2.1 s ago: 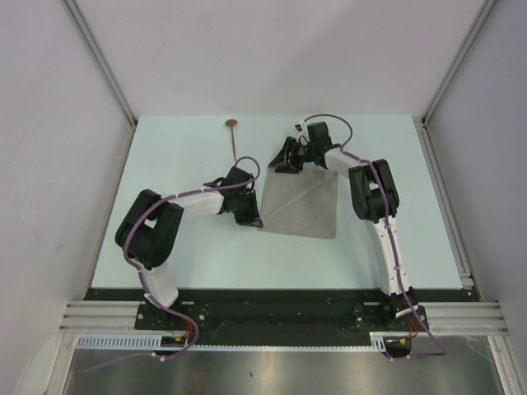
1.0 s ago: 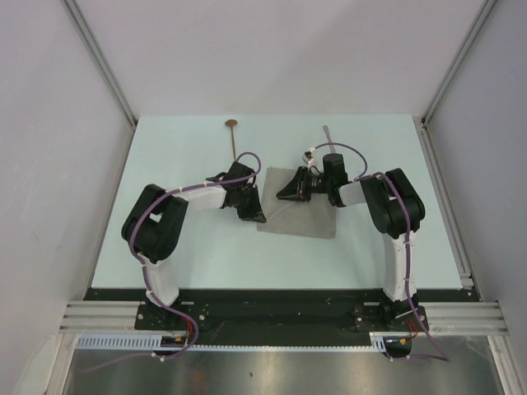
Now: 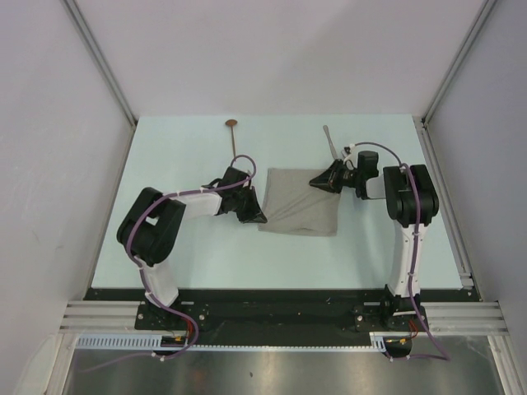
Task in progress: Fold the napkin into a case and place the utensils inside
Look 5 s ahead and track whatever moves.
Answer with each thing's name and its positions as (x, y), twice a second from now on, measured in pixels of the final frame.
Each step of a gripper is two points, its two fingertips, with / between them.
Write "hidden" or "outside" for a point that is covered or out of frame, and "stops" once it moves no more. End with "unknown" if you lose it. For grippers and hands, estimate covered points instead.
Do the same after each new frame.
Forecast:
grey cloth napkin: (300, 202) (300, 202) (300, 202) (300, 202) (300, 202) (300, 202) (300, 202) (300, 202) (306, 204) (315, 207) (322, 209)
robot's left gripper: (266, 221)/(266, 221) (265, 224)/(266, 223) (281, 184)/(283, 183) (272, 188)/(273, 188) (271, 189)/(272, 188) (270, 189)/(271, 189) (257, 191)/(266, 188) (236, 219)/(248, 215) (235, 216)/(247, 213) (249, 199)/(262, 194) (270, 192)/(283, 188)
robot's right gripper: (311, 182)/(312, 183) (317, 173)/(319, 175) (320, 184)/(322, 186) (305, 216)/(316, 217) (296, 220)/(308, 219) (301, 235)/(314, 233) (324, 218)/(340, 221) (328, 232)/(339, 238) (329, 228)/(330, 229) (355, 233)/(355, 233) (351, 218)/(368, 227)

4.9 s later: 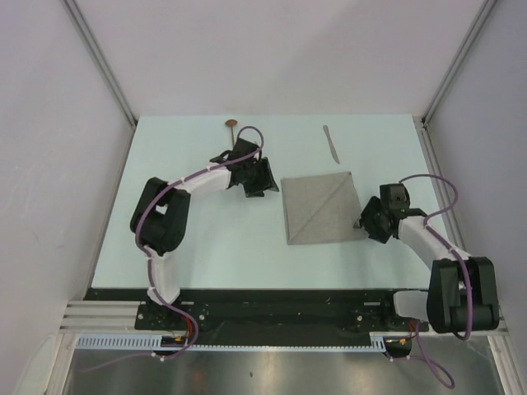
grey cloth napkin: (322, 209) (322, 209) (322, 209) (322, 209) (322, 209) (322, 209) (322, 210) (322, 211) (318, 213) (313, 216) (283, 217)
robot's left gripper: (265, 195)/(278, 190) (273, 187)/(285, 183) (277, 185)/(286, 182) (282, 184)/(287, 182) (284, 184)/(284, 184) (284, 187)/(284, 187) (284, 188)/(284, 188) (284, 188)/(284, 188) (283, 188)/(283, 188) (283, 188)/(283, 188) (257, 195)/(257, 195)
robot's right gripper: (355, 226)/(368, 235) (323, 218)/(343, 220) (317, 227)/(335, 227) (306, 233)/(324, 230) (296, 236)/(314, 231) (283, 242)/(294, 236) (286, 245)/(294, 238) (291, 246)/(298, 240) (288, 246)/(295, 240) (292, 241)/(292, 241) (259, 235)/(259, 235)

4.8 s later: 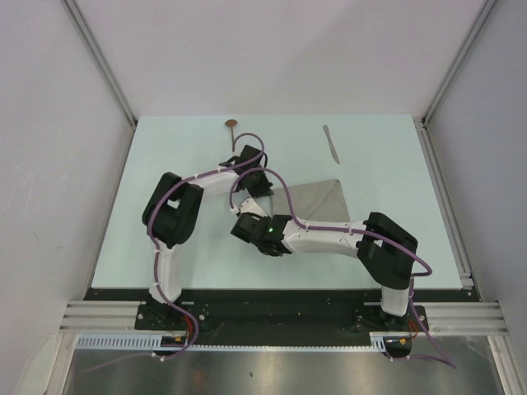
grey cloth napkin: (310, 217) (234, 216) (214, 224) (193, 220) (187, 217) (223, 222) (257, 225) (265, 225) (269, 225) stops
robot's left gripper: (271, 192)/(271, 192) (211, 178)/(211, 178) (198, 184)/(198, 184) (174, 170)/(174, 170) (152, 153)/(152, 153) (252, 182)/(252, 182) (285, 184)/(285, 184) (293, 177)/(301, 175) (291, 170)/(301, 169) (296, 186)/(306, 185) (298, 189)/(302, 189)
robot's right gripper: (275, 237)/(275, 237) (207, 231)/(207, 231) (212, 238)/(212, 238) (188, 227)/(188, 227) (168, 233)/(168, 233) (265, 237)/(265, 237) (300, 238)/(300, 238) (309, 251)/(313, 253) (315, 236)/(324, 239) (311, 238)/(316, 240) (314, 248)/(315, 248)

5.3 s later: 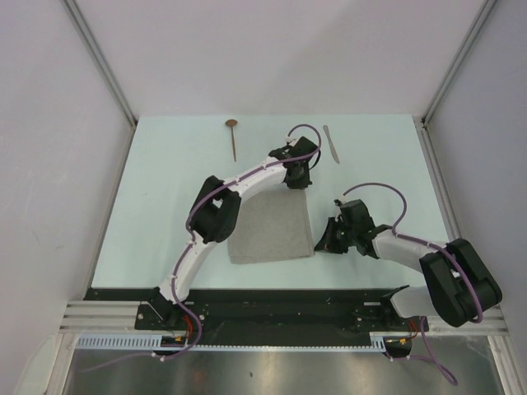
grey cloth napkin: (270, 225) (270, 225) (270, 225) (270, 225) (270, 225) (270, 226) (274, 226) (281, 226) (285, 225) stops
robot's left gripper: (303, 188)/(303, 188) (288, 180)/(301, 178) (208, 190)/(219, 184) (174, 199)/(186, 188) (178, 206)/(190, 194) (178, 207)/(191, 193) (202, 217)/(216, 206) (233, 214)/(248, 204) (244, 206)/(256, 199) (258, 198)/(258, 198) (271, 197)/(271, 197)
robot's right gripper: (316, 248)/(316, 248) (314, 234)/(317, 234) (240, 229)/(256, 223) (220, 232)/(239, 227) (225, 234)/(237, 230) (235, 231)/(235, 231) (246, 233)/(246, 233) (265, 228)/(265, 228) (274, 226)/(274, 226) (277, 225)/(277, 225) (286, 228)/(286, 228)

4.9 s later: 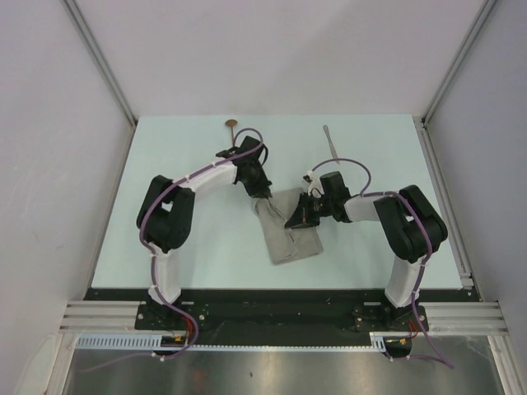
robot's left gripper: (270, 196)/(270, 196) (272, 197)/(272, 197) (273, 198)/(273, 198) (275, 200)/(275, 200) (270, 198)/(280, 194) (254, 184)/(261, 184) (251, 195)/(259, 195) (256, 201)/(263, 201) (256, 199)/(264, 199) (265, 193)/(272, 194) (266, 198)/(273, 198)
robot's right gripper: (286, 226)/(286, 226) (287, 233)/(293, 235) (286, 243)/(288, 244) (283, 250)/(283, 250) (288, 247)/(288, 247) (287, 239)/(292, 240) (276, 203)/(282, 203) (278, 203)/(281, 203) (281, 197)/(281, 197) (280, 197)/(281, 198) (289, 217)/(295, 218)

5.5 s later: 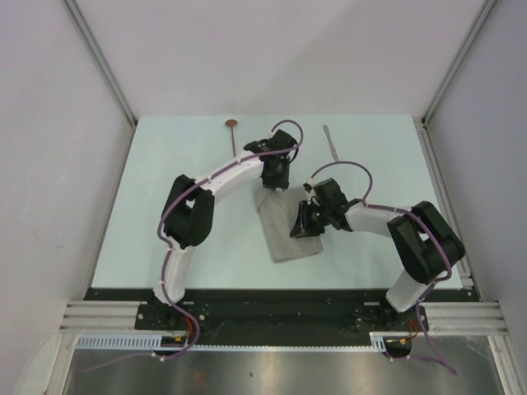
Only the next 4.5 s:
robot's left gripper: (276, 188)/(283, 189) (275, 192)/(283, 192) (274, 198)/(282, 198) (278, 191)/(283, 191) (275, 190)/(280, 190) (260, 189)/(266, 190) (257, 195)/(263, 195) (260, 198)/(266, 199) (263, 200)/(269, 200) (266, 190)/(270, 190)
robot's right gripper: (291, 235)/(294, 235) (289, 241)/(291, 241) (291, 236)/(297, 236) (290, 245)/(291, 245) (289, 241)/(294, 241) (278, 207)/(281, 207) (273, 203)/(275, 204) (276, 197)/(277, 197) (276, 194)/(277, 194) (280, 192)/(282, 193)

